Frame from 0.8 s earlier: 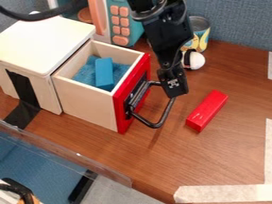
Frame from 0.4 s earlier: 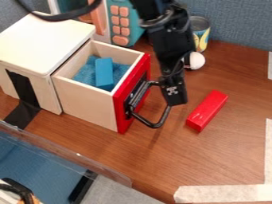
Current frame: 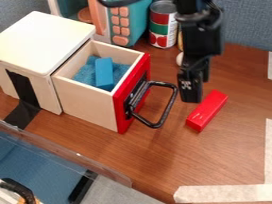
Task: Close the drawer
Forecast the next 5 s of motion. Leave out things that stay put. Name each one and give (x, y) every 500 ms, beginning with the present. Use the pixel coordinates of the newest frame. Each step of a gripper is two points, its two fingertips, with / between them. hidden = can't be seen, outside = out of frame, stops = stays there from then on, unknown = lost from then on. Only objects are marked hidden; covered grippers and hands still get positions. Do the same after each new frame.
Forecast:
wooden drawer with red front: (106, 86) (106, 86) (106, 86) (106, 86) (97, 84) (86, 81) (72, 76) (57, 71) (53, 70) (50, 69) (48, 68)
black robot gripper: (191, 101)/(200, 81) (200, 127)/(215, 100) (198, 135)/(214, 107) (187, 136)/(203, 107) (169, 141)/(184, 112) (151, 145)/(166, 116) (137, 140)/(150, 110) (120, 136)/(131, 105) (115, 137)/(126, 106) (112, 136)/(121, 105) (108, 135)/(116, 104)

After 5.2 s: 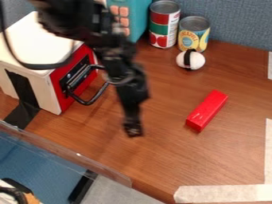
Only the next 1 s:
black robot gripper: (134, 136)/(140, 104) (180, 141)/(166, 113) (196, 124)/(168, 98)

